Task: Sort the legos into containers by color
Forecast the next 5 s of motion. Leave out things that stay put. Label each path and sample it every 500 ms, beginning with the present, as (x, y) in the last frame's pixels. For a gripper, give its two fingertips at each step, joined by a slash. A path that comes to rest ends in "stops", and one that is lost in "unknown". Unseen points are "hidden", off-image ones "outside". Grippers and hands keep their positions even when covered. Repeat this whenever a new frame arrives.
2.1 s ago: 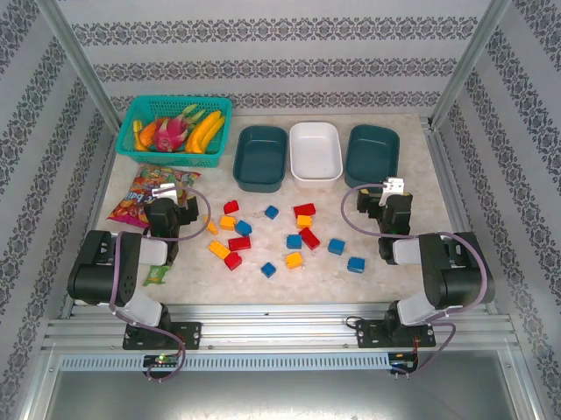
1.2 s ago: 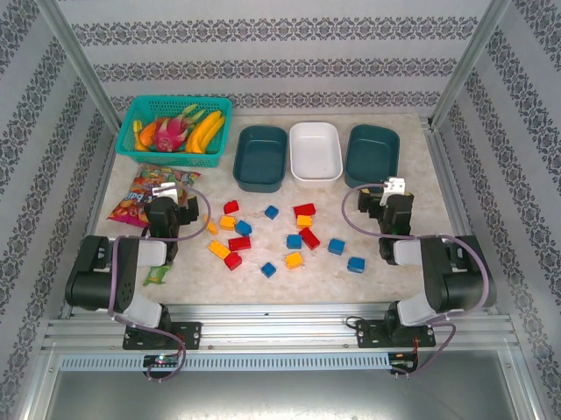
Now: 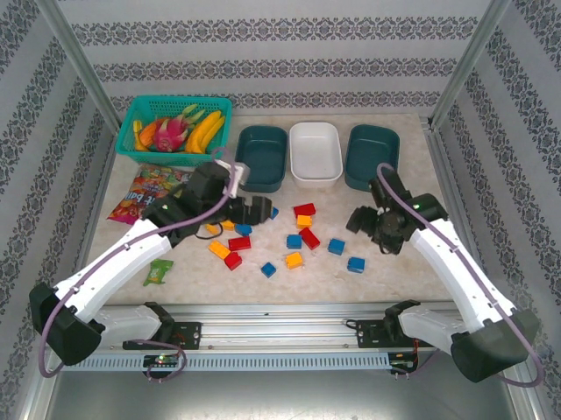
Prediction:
blue lego brick: (356, 264) (356, 264) (356, 264) (360, 238) (368, 188) (367, 166) stops
robot's left gripper: (238, 200)/(268, 206) (258, 232)/(284, 245) (261, 236)/(288, 249) (262, 235)/(289, 247) (283, 173)/(313, 177) (295, 158)/(324, 158) (293, 161)/(322, 161) (250, 170)/(280, 162) (200, 222)/(222, 206) (203, 232)/(219, 220) (205, 228)/(216, 221)
robot's right gripper: (356, 228)/(382, 242) (346, 263)/(370, 272) (346, 262)/(365, 267) (351, 261)/(364, 264) (365, 173)/(377, 178) (362, 166)/(372, 171) (358, 163)/(375, 171) (353, 126)/(374, 136) (273, 231)/(293, 225) (263, 230)/(282, 221) (263, 228)/(282, 220)

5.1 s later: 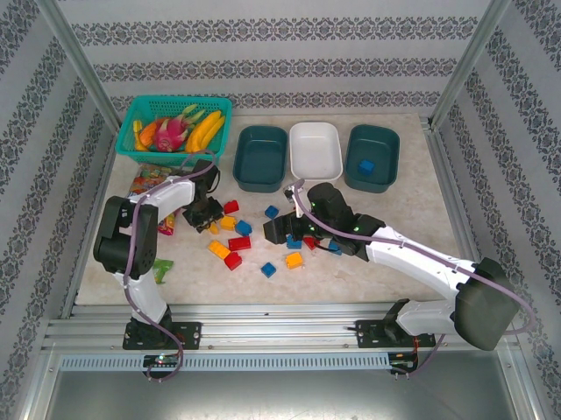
yellow curved lego piece: (211, 224) (221, 192) (238, 169) (263, 161) (266, 167) stops
long red lego brick: hidden hidden (304, 210) (304, 210) (304, 210) (304, 210) (304, 210) (302, 210) (303, 204) (309, 175) (311, 159)
robot's left gripper: (206, 228)/(215, 222) (204, 225)/(210, 222) (241, 162)/(247, 160) (260, 164)/(266, 162) (259, 168)/(272, 164) (247, 140)/(265, 133) (221, 186)/(245, 179) (217, 185)/(240, 178) (219, 186)/(241, 179) (230, 178)/(253, 171) (252, 159)/(274, 150)
robot's right gripper: (263, 228)/(282, 220) (266, 223)/(285, 216) (298, 169)/(321, 173) (309, 160)/(330, 168) (314, 174)/(335, 184) (304, 190)/(321, 204) (303, 201)/(316, 215) (303, 203)/(312, 214) (305, 206)/(311, 213) (312, 176)/(319, 183) (310, 148)/(317, 152)

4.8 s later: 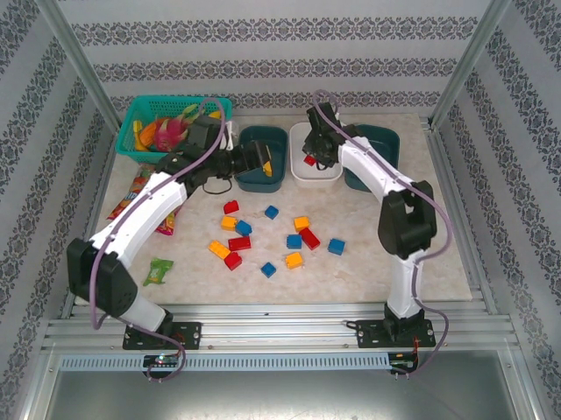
long yellow lego brick: (219, 249) (219, 249) (219, 249) (219, 249) (219, 249) (220, 250) (222, 223) (243, 173) (251, 167) (249, 174) (248, 176)
robot's left gripper: (246, 165)/(267, 156) (257, 151)/(278, 143) (242, 169)/(263, 158) (205, 238)/(223, 222) (211, 255)/(225, 237) (215, 257)/(224, 245) (211, 243)/(218, 236) (237, 166)/(245, 162) (247, 162)/(256, 161) (243, 176)/(257, 175) (247, 148)/(270, 144)
robot's right gripper: (313, 149)/(320, 154) (310, 153)/(318, 158) (309, 141)/(326, 150) (268, 205)/(287, 201) (251, 240)/(270, 227) (252, 238)/(271, 226) (257, 232)/(276, 221) (295, 166)/(317, 170) (306, 160)/(326, 171) (311, 163)/(330, 176) (335, 198)/(353, 216)

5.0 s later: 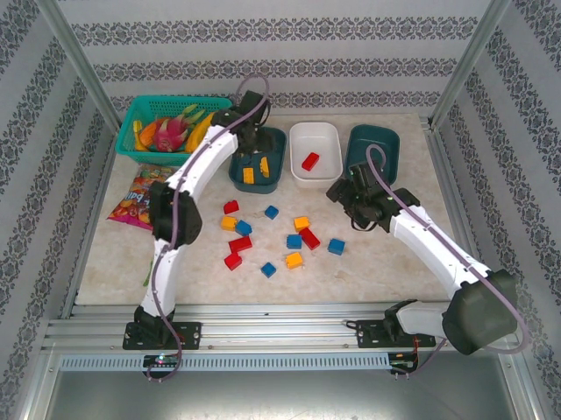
blue lego brick: (337, 247) (337, 247) (337, 247) (334, 242) (366, 180) (362, 177) (358, 174) (357, 173) (357, 173) hidden (357, 173)
robot's left gripper: (245, 152)/(268, 148) (253, 199)/(277, 200) (251, 213)/(274, 216) (252, 213)/(275, 215) (274, 186)/(297, 188) (304, 163)/(327, 164) (309, 158)/(331, 159) (299, 165)/(322, 166) (245, 175)/(269, 169) (213, 200)/(236, 191) (211, 214)/(233, 204)
robot's right gripper: (334, 195)/(353, 213) (338, 230)/(347, 254) (333, 235)/(335, 257) (332, 238)/(333, 248) (359, 179)/(363, 189) (362, 160)/(368, 167) (354, 170)/(361, 178) (353, 164)/(365, 176) (337, 137)/(355, 148) (300, 190)/(320, 193) (298, 216)/(318, 216)

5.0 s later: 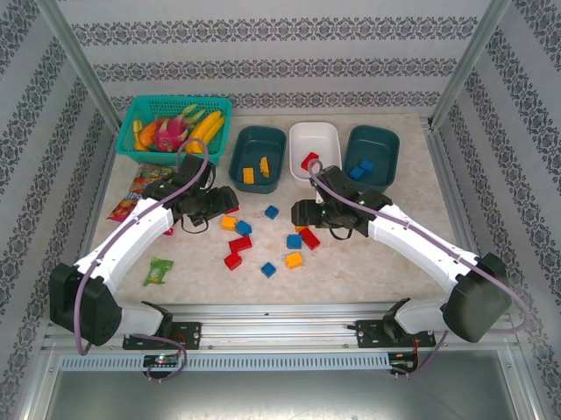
small red lego brick: (231, 207) (231, 207) (231, 207) (231, 207) (231, 207) (230, 207) (235, 193) hidden hidden hidden (319, 175)
robot's left gripper: (211, 214)/(233, 204) (217, 215)/(239, 207) (222, 206)/(244, 201) (221, 208)/(240, 204) (222, 211)/(238, 208) (223, 211)/(236, 208) (227, 196)/(241, 193) (271, 160)/(285, 157) (304, 168)/(316, 166) (305, 171)/(320, 169) (304, 151)/(323, 146)
robot's right gripper: (297, 216)/(317, 217) (277, 203)/(299, 205) (277, 202)/(298, 204) (279, 202)/(299, 205) (279, 202)/(299, 205) (278, 201)/(297, 204) (281, 211)/(297, 208) (312, 178)/(335, 179) (342, 158)/(363, 170) (343, 160)/(363, 173) (327, 176)/(349, 185)

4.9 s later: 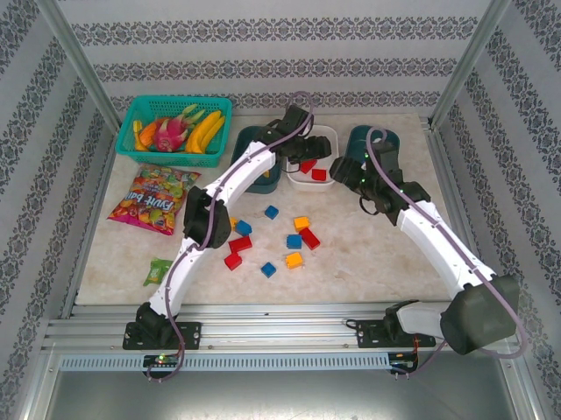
blue lego brick: (294, 241) (294, 241) (294, 241) (294, 241) hidden hidden (294, 241) (294, 238) (330, 199) (370, 172) (373, 176)
robot's left gripper: (307, 156)/(326, 152) (250, 152)/(273, 145) (206, 231)/(228, 223) (200, 247)/(221, 239) (205, 250)/(226, 243) (208, 249)/(228, 241) (207, 249)/(228, 241) (208, 247)/(229, 239) (245, 198)/(265, 193) (312, 175)/(332, 173) (320, 174)/(341, 173)
robot's right gripper: (336, 168)/(357, 179) (309, 205)/(332, 212) (298, 229)/(320, 235) (307, 243)/(328, 252) (308, 254)/(328, 253) (286, 250)/(307, 254) (283, 240)/(303, 246) (286, 239)/(298, 242) (313, 192)/(324, 197) (366, 167)/(377, 172) (367, 172)/(381, 178)

